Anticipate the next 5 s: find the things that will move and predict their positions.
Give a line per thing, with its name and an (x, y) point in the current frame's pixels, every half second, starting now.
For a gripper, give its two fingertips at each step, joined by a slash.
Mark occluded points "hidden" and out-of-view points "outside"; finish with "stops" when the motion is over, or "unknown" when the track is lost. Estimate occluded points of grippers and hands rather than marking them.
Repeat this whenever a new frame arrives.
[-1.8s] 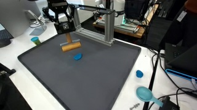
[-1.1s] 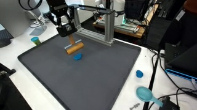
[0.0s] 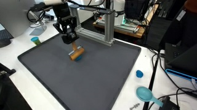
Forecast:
gripper: (69, 39)/(74, 35) (70, 41)/(75, 38) (70, 42)/(75, 38) (71, 43)/(76, 39) (72, 44)/(77, 40) (69, 42)/(75, 38) (69, 41)/(74, 38) (69, 41)/(74, 38) (68, 41)/(74, 38) (68, 40)/(74, 37) (67, 39)/(73, 37)

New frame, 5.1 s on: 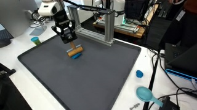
wooden roller with black grip block: (72, 44) (68, 38) (68, 37) (69, 35) (79, 31) (85, 31) (86, 21) (92, 17) (95, 17) (98, 16) (99, 16)
gripper: (66, 39)/(72, 36) (63, 34)/(68, 32) (62, 35)/(68, 33) (62, 27)/(70, 26) (75, 22)/(82, 22) (81, 22)/(88, 22) (80, 9)/(87, 10) (88, 6)/(93, 6) (90, 7)/(96, 7) (93, 5)/(98, 6) (95, 6)/(100, 6)

